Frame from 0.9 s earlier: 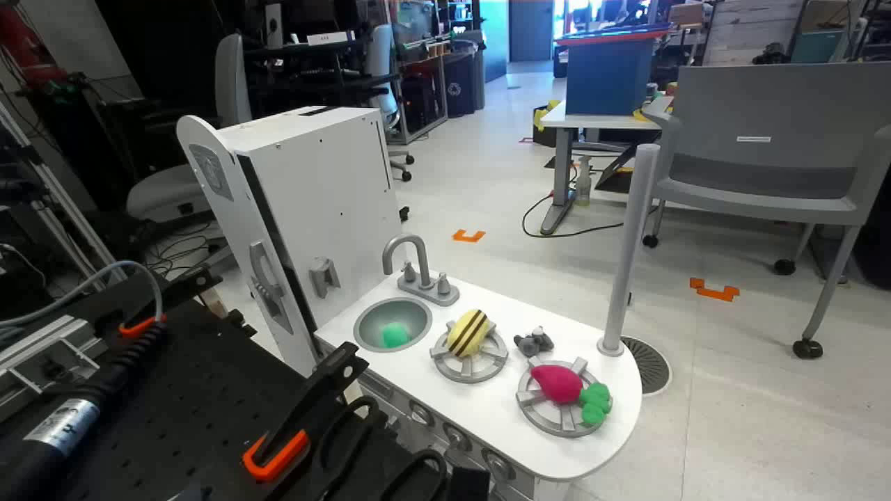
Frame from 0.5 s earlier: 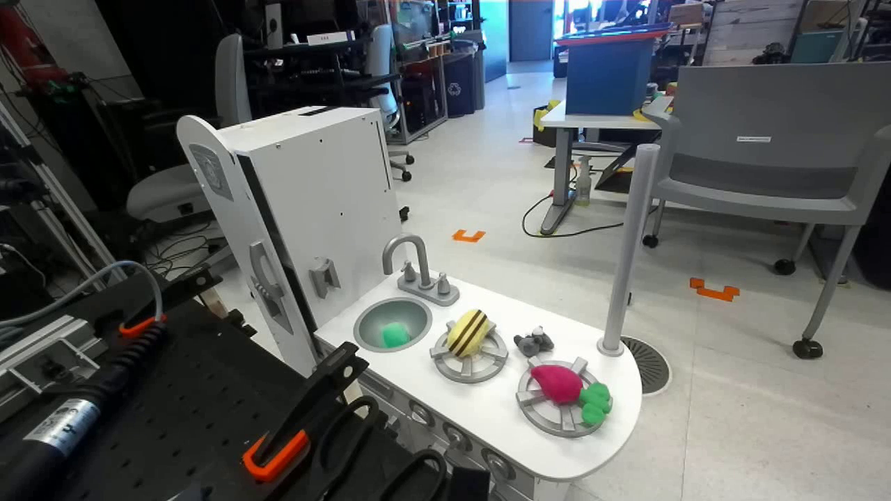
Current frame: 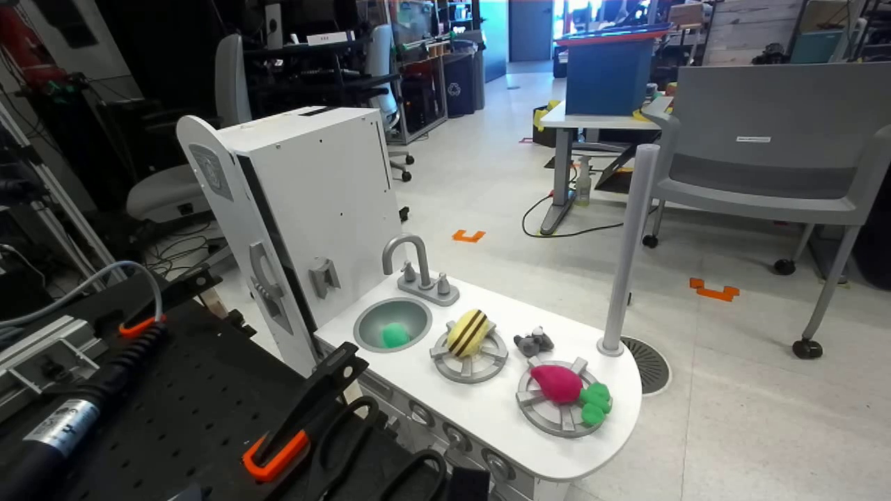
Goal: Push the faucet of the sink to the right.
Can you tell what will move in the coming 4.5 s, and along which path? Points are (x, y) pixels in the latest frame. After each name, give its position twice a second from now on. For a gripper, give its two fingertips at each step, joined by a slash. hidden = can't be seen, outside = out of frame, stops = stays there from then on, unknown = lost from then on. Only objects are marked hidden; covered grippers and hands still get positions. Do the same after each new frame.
gray toy faucet: (408, 260) (408, 260) (408, 260) (408, 260) (408, 260) (408, 260) (409, 260) (419, 261) (429, 261) (433, 260)
gripper: (66, 17)/(83, 40) (279, 103)/(275, 104) (361, 181)/(355, 174) (393, 233)/(385, 222) (410, 258)/(397, 246) (417, 261)/(403, 249) (412, 276)/(397, 263) (425, 272)/(412, 259) (473, 272)/(464, 256) (460, 259)/(453, 247)

